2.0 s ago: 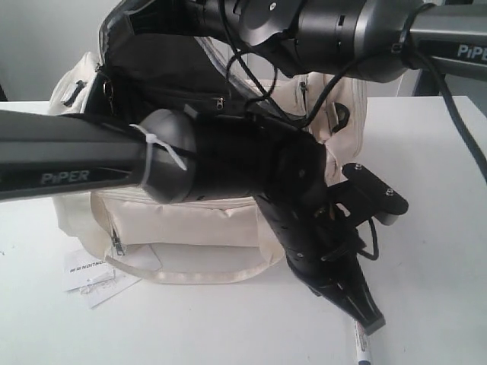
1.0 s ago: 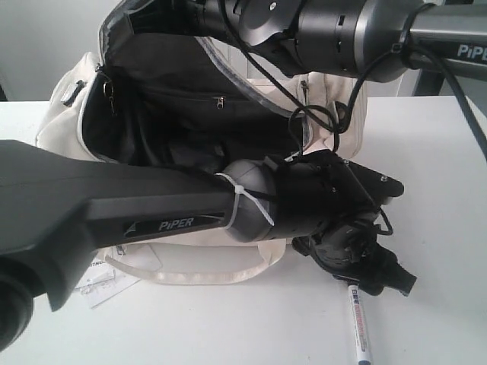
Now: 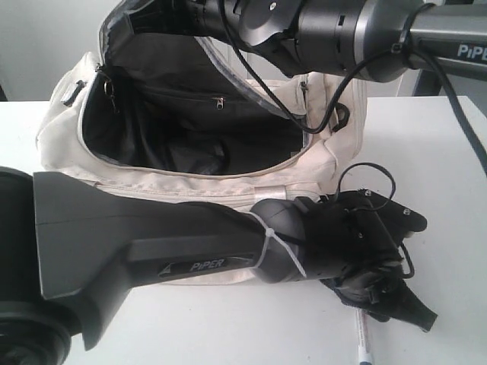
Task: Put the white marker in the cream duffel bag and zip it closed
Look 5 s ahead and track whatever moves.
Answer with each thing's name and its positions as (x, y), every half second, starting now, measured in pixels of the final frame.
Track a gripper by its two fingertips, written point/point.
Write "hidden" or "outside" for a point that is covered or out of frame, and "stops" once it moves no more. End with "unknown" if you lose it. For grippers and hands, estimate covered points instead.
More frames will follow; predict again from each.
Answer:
white marker: (362, 327) (317, 323) (271, 320) (213, 298) (142, 226) (105, 144) (112, 98) (142, 87) (148, 103) (193, 141) (195, 140)
left gripper: (431, 324)/(382, 317) (396, 338)/(355, 325) (361, 353)/(328, 333) (305, 343)/(282, 331) (224, 259)/(209, 260) (171, 150)/(159, 138) (146, 87)/(139, 62) (161, 76)/(156, 52) (175, 99)/(164, 62) (175, 103)/(174, 68) (109, 158)/(100, 131)

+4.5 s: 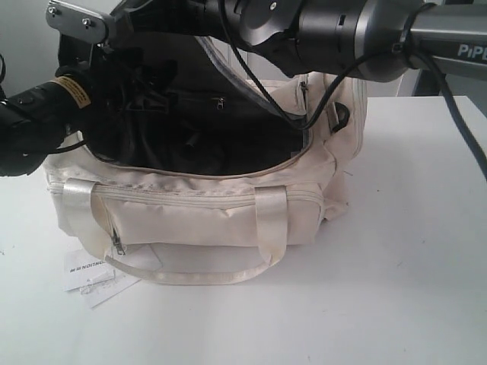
cream duffel bag: (198, 151) (198, 151) (198, 151) (198, 151) (198, 151) (198, 153) (198, 157) (199, 160) (199, 164) stops
left gripper: (175, 103)/(174, 68) (109, 158)/(100, 131) (42, 213)/(26, 193) outside outside (49, 64)/(30, 62) (67, 77)/(45, 92) (71, 88)/(53, 97) (75, 93)/(58, 101) (80, 82)/(54, 99) (80, 86)/(58, 100)
right gripper: (131, 27)/(128, 13) (131, 26)/(128, 12) (132, 25)/(128, 11) (132, 25)/(128, 10) (131, 25)/(127, 11) (124, 44)/(120, 31) (122, 75)/(117, 61) (125, 108)/(119, 95) (131, 139)/(123, 126) (137, 153)/(127, 141) (89, 144)/(87, 134)

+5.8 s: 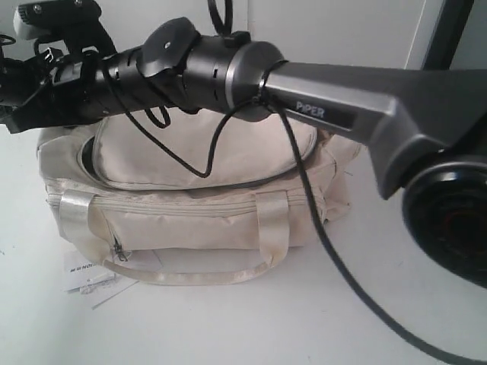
right gripper: (12, 129)/(23, 122) (28, 128)/(34, 119) (45, 128)/(45, 117) (59, 132)/(55, 121) (66, 154)/(64, 143) (68, 140)/(65, 128) (69, 129)/(64, 117) (70, 134)/(67, 123) (67, 133)/(67, 123) (58, 128)/(74, 129) (48, 124)/(80, 136)

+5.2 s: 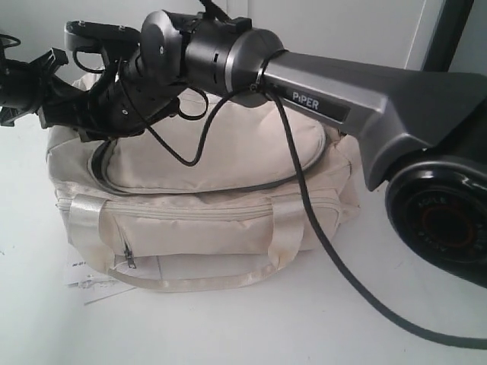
left gripper: (86, 97)/(70, 103) (86, 97)/(70, 103) (86, 97)/(70, 103) (87, 98)/(70, 103) (87, 98)/(70, 103) (87, 98)/(70, 103) (87, 98)/(70, 103) (87, 98)/(70, 103) (86, 85)/(65, 96) (87, 69)/(61, 87) (98, 86)/(79, 92)
right gripper: (44, 122)/(82, 138) (79, 108)/(93, 117) (73, 111)/(107, 135) (79, 128)/(107, 148) (97, 117)/(119, 137) (88, 125)/(115, 142) (84, 132)/(111, 145) (81, 125)/(112, 142) stops

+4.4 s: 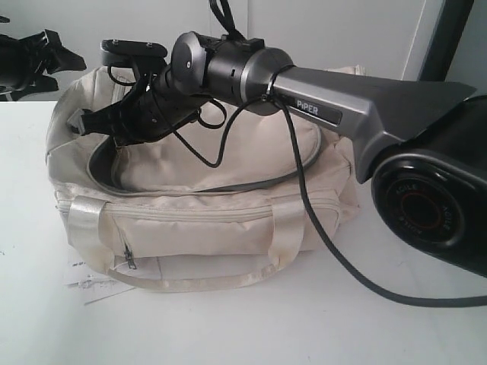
left gripper: (85, 65)/(58, 86) (96, 82)/(75, 91) (101, 89)/(83, 93) stops
right gripper: (81, 125)/(116, 144) (81, 125)/(116, 144) (78, 125)/(114, 143) (79, 134)/(114, 152) (78, 144)/(114, 161) (75, 152)/(112, 169) (74, 156)/(111, 174) (71, 152)/(107, 170) (70, 154)/(106, 173) (73, 163)/(110, 183) (75, 166)/(113, 188)

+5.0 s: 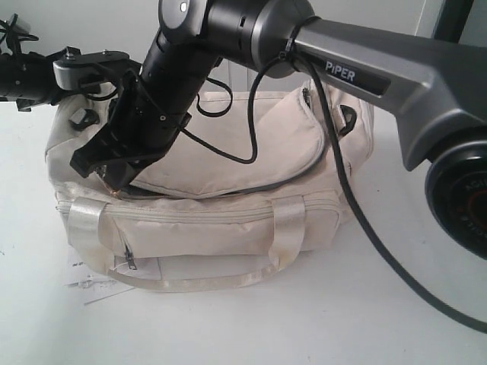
left gripper: (100, 88)/(84, 93) (96, 88)/(78, 94) (58, 78)/(37, 95) (58, 108)/(29, 128) (61, 114)/(32, 137) (78, 122)/(46, 144) (86, 126)/(54, 149) (85, 132)/(66, 146) (85, 134)/(72, 143) (88, 134)/(74, 143) (89, 134)/(76, 142)
right gripper: (75, 167)/(113, 189) (74, 164)/(110, 186) (70, 162)/(107, 182) (68, 162)/(106, 182) (68, 161)/(105, 181) (68, 161)/(104, 180) (68, 161)/(105, 180) (68, 160)/(104, 178) (68, 160)/(104, 177) (70, 163)/(107, 181) (76, 167)/(113, 185)

